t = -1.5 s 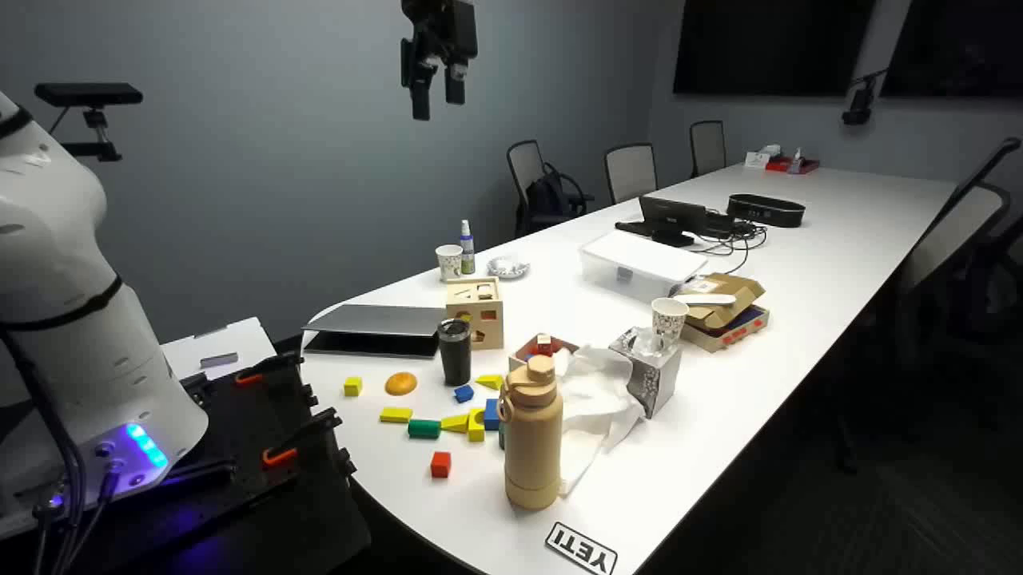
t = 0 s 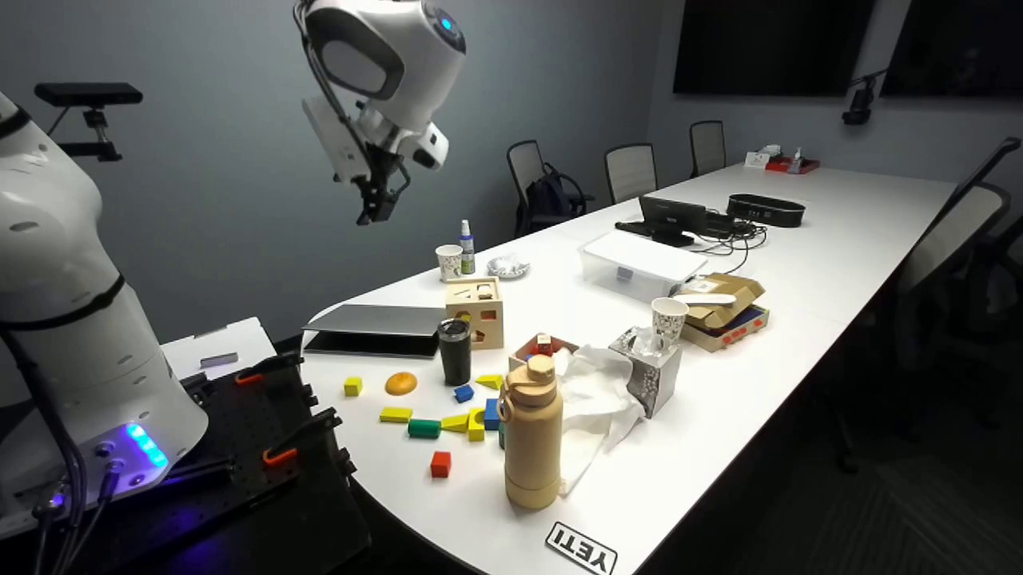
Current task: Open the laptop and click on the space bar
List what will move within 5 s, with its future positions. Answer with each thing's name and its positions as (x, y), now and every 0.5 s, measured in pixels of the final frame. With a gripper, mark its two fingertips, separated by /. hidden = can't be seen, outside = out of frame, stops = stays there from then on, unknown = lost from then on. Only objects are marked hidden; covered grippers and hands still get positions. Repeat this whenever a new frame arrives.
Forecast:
gripper: (364, 223)/(342, 183) (348, 268)/(328, 231) (350, 292)/(332, 257) (353, 324)/(339, 291) (374, 342)/(360, 310) (390, 343)/(376, 312) (395, 345)/(382, 314) (394, 339)/(382, 308) (389, 335)/(378, 304) (387, 324)/(375, 293) (386, 300)/(372, 270)

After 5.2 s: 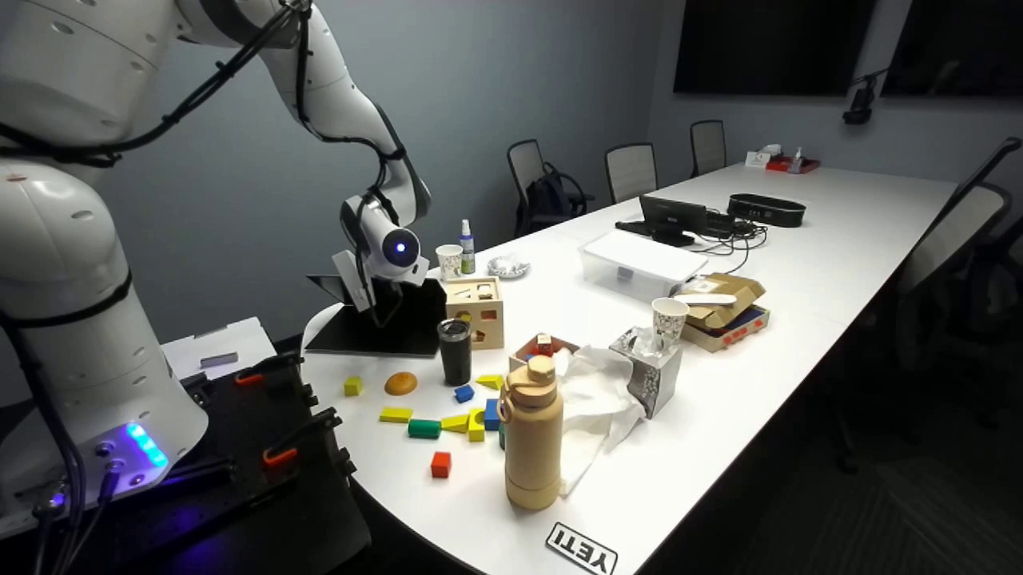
gripper: (385, 288)/(370, 259) (384, 272)/(366, 245) (383, 257)/(363, 232) (385, 251)/(364, 227) (387, 252)/(366, 228) (387, 250)/(364, 229) (390, 239)/(364, 218) (385, 266)/(362, 249) (371, 290)/(364, 285) (365, 308)/(365, 308) (372, 316)/(372, 316)

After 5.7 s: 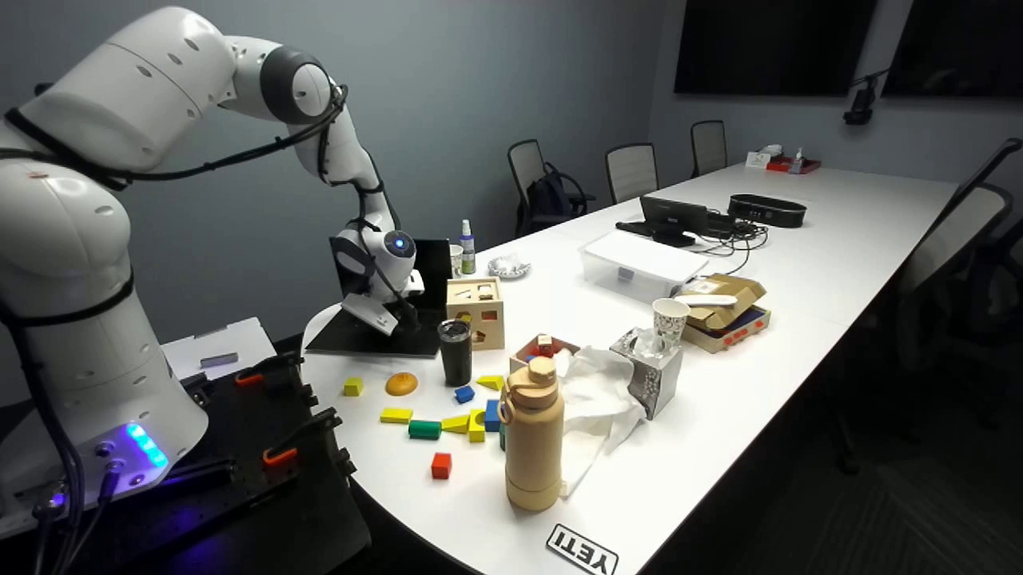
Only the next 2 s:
gripper: (377, 325)/(377, 325) (381, 323)/(380, 323) (399, 297)/(399, 297) (414, 274)/(399, 267) (416, 261)/(386, 249)

